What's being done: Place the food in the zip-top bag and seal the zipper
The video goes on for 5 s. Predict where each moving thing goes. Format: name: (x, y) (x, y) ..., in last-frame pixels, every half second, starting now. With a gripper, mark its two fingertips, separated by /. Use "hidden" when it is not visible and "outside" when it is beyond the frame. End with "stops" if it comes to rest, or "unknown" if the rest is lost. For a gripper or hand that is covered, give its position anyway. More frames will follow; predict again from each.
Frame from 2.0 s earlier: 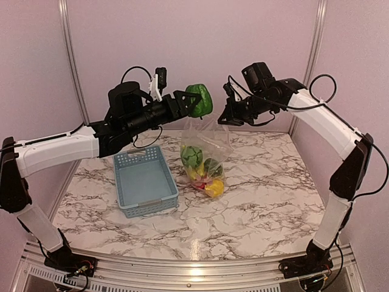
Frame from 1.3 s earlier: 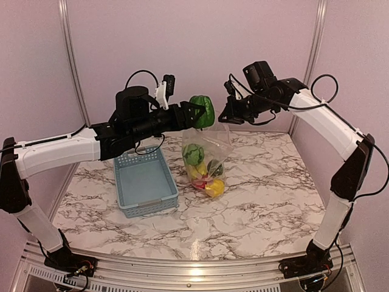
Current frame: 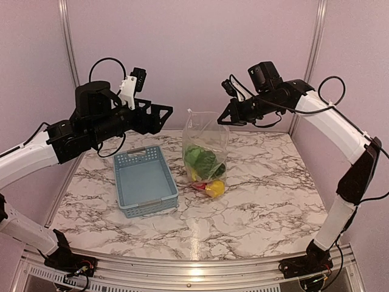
green bell pepper: (206, 164) (219, 184) (219, 186) (218, 184) (223, 175) (224, 168) (222, 170) (222, 171) (224, 178) (225, 181) (225, 181)
clear zip-top bag: (205, 153) (214, 167) (215, 168) (216, 167) (216, 163) (212, 165) (212, 167) (212, 169) (216, 172) stops
small striped toy watermelon: (194, 156) (200, 177) (198, 178) (199, 176) (203, 171) (202, 170) (200, 172) (200, 173) (202, 175) (202, 178) (202, 178)
yellow toy banana: (197, 174) (204, 191) (202, 191) (203, 190) (204, 188) (204, 186) (202, 189) (201, 189) (202, 192) stops
yellow toy lemon: (214, 188) (233, 196) (232, 198) (232, 198) (229, 198) (226, 196) (225, 197) (224, 198) (223, 205) stops
red toy fruit: (201, 184) (211, 198) (211, 200) (211, 200) (210, 199) (209, 199) (208, 201) (207, 201) (204, 205) (204, 207) (204, 208)
orange toy fruit: hidden hidden hidden hidden (192, 190) (189, 193) (188, 196) (187, 195) (186, 194) (186, 197) (187, 198)
robot's left gripper: (151, 104)/(173, 110) (161, 132)/(176, 146) (182, 151)/(191, 166) (189, 148)/(192, 153) (194, 142)/(194, 142) (195, 139)/(195, 139) (194, 145)/(194, 145) (186, 139)/(191, 146) (185, 132)/(192, 141) (195, 138)/(198, 144) (196, 138)/(197, 140)
robot's right gripper: (219, 121)/(219, 121) (215, 132)/(215, 132) (215, 136)/(215, 136) (212, 133)/(214, 133) (222, 114)/(226, 114) (207, 132)/(212, 130) (201, 132)/(208, 130) (200, 144)/(200, 144) (203, 148)/(203, 148) (204, 152)/(204, 152) (207, 149)/(207, 149)

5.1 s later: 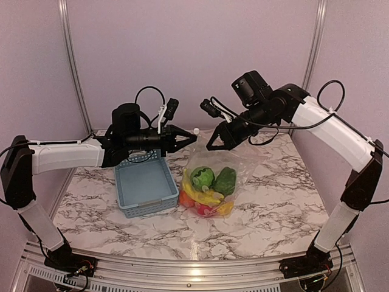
green bell pepper: (225, 181) (224, 181) (221, 183) (212, 185) (204, 186) stops
clear zip-top bag: (216, 174) (217, 173) (213, 174) (203, 180) (194, 185) (192, 189) stops
light blue plastic basket: (145, 181) (145, 181) (144, 182) (138, 184) (133, 186) stops
small striped toy watermelon: (202, 178) (202, 177) (198, 182) (190, 188) (183, 193) (181, 195) (180, 195) (180, 194) stops
yellow toy banana: (201, 195) (201, 195) (199, 199) (191, 205) (184, 211) stops
yellow toy lemon: (224, 207) (224, 207) (222, 208) (213, 210) (205, 212) stops
red toy fruit: (204, 208) (204, 208) (202, 211) (196, 216) (191, 222) stops
orange toy fruit: (187, 198) (187, 199) (184, 202) (176, 211) (169, 220) stops
robot's left gripper: (195, 138)/(195, 138) (193, 139)/(193, 139) (185, 145)/(185, 145) (177, 149)/(177, 149) (171, 155)/(171, 155) (165, 160)/(165, 160) stops
robot's right gripper: (207, 148)/(207, 148) (207, 135)/(209, 133) (191, 130)/(197, 124) (179, 136)/(184, 129) (173, 142)/(177, 134) (161, 159)/(163, 153) (163, 155)/(164, 153) (164, 152)/(165, 149) (162, 151)/(166, 142) (162, 152)/(163, 149) (162, 152)/(163, 150)

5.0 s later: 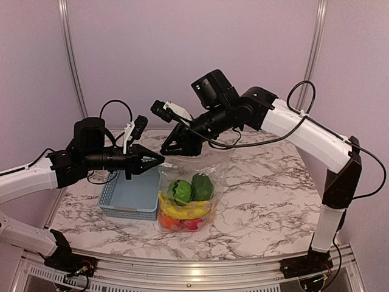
orange toy fruit: (168, 221) (168, 221) (168, 220) (168, 219) (168, 217) (168, 215) stops
robot's left gripper: (163, 159)/(163, 159) (162, 157)/(164, 161) (168, 157)/(169, 158) (165, 154)/(165, 154) (164, 151)/(164, 151) (164, 153)/(164, 153) (162, 154)/(162, 154) (160, 151)/(160, 151) (156, 146)/(164, 156) (130, 121)/(150, 130) (97, 97)/(123, 92)
robot's right gripper: (162, 152)/(163, 149) (163, 152)/(163, 151) (164, 151)/(164, 150) (172, 145)/(172, 145) (200, 147)/(200, 146) (219, 154)/(220, 153) (236, 159)/(237, 158) (241, 164)/(247, 157) (225, 138)/(235, 126) (240, 103)/(256, 100) (251, 82)/(273, 84)

